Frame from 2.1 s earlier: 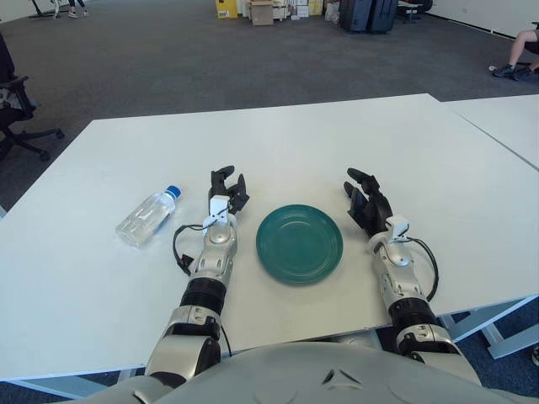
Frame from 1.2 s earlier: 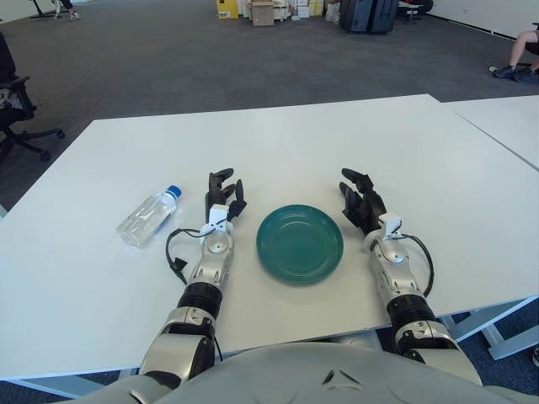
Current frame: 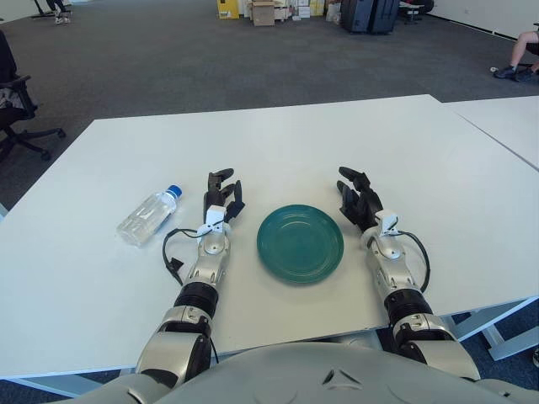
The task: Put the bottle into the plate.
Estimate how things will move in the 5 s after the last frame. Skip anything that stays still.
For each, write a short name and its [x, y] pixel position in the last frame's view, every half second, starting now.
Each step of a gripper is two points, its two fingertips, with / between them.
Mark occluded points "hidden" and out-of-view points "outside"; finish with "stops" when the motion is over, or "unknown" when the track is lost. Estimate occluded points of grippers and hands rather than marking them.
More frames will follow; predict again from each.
left gripper: [238, 181]/[232, 170] [233, 172]/[227, 158] [208, 174]/[186, 138] [162, 166]/[116, 107] [122, 158]/[59, 86] [111, 173]/[69, 114] [128, 190]/[104, 144] [149, 197]/[129, 163] [157, 199]/[138, 168] [165, 201]/[146, 173] [169, 204]/[150, 179]

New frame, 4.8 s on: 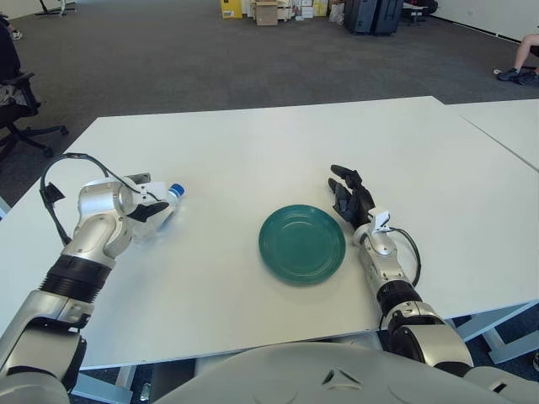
clear plastic bottle with blue cap: [150, 216] [149, 215] [148, 213] [147, 212] [144, 213] [140, 214] [135, 214] [129, 214] [117, 217] [107, 218] [115, 208]
left gripper: [168, 204]/[149, 178] [170, 205]/[150, 181] [171, 207]/[151, 183] [171, 209]/[152, 185] [169, 213]/[150, 189] [167, 216]/[149, 193] [161, 217]/[140, 197] [156, 217]/[133, 199] [151, 218]/[129, 197] [147, 219]/[126, 198] [148, 216]/[135, 183]

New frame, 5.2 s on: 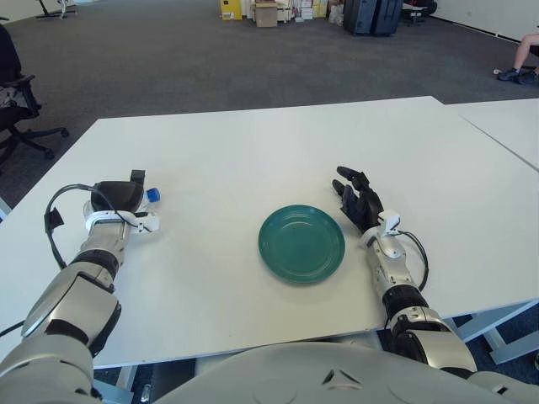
clear plastic bottle with blue cap: [120, 204] [121, 201] [133, 185] [163, 168] [155, 169] [153, 170] [156, 171] [163, 171] [169, 167] stops
left gripper: [148, 215]/[140, 175] [151, 212]/[141, 173] [161, 195]/[151, 164] [174, 180]/[163, 152] [170, 180]/[160, 152] [169, 181]/[159, 153] [169, 182]/[160, 154] [165, 162]/[159, 141] [170, 127]/[165, 113] [182, 113]/[180, 103] [185, 113]/[185, 103]

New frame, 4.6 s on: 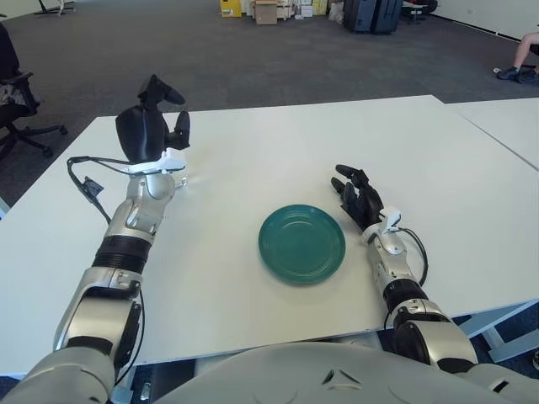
left gripper: [184, 112]/[184, 102] [186, 114]/[185, 104] [187, 113]/[179, 97] [188, 110]/[166, 84] [165, 81]/[83, 29] [121, 63]/[27, 29] [115, 89]/[38, 72] [123, 121]/[64, 116] [140, 131]/[87, 127] [146, 135]/[93, 132] [151, 134]/[112, 130]

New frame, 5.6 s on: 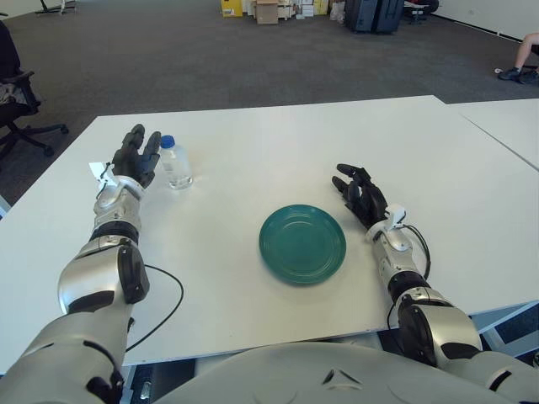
clear plastic bottle with blue cap: [175, 164] [179, 163] [179, 163] [179, 163] [179, 163] [179, 163] [180, 163] [183, 161] [188, 160] stops
left gripper: [158, 132]/[141, 125] [173, 137]/[150, 126] [187, 145]/[151, 129] [191, 154]/[148, 133] [192, 159]/[147, 136] [193, 161]/[148, 138] [198, 162]/[155, 139] [207, 160]/[164, 138] [213, 157]/[171, 135] stops

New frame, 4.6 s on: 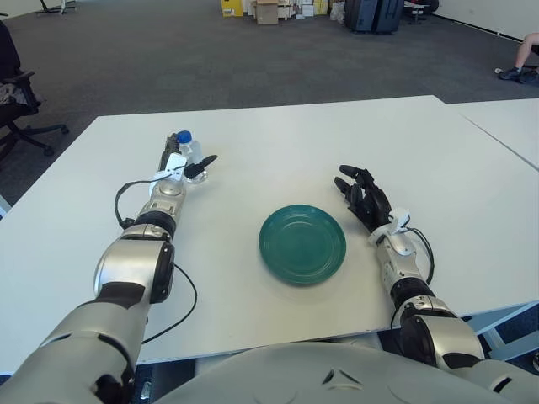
clear plastic bottle with blue cap: [191, 159] [191, 159] [191, 159] [203, 158] [212, 157] [217, 157] stops
left gripper: [216, 157]/[175, 134] [214, 156]/[172, 137] [214, 160]/[171, 144] [219, 169]/[187, 157] [223, 175]/[202, 165] [227, 177]/[211, 168] [229, 178]/[214, 169] [229, 178]/[213, 169] [221, 173]/[206, 164] [216, 162]/[200, 154] [219, 147]/[205, 137]

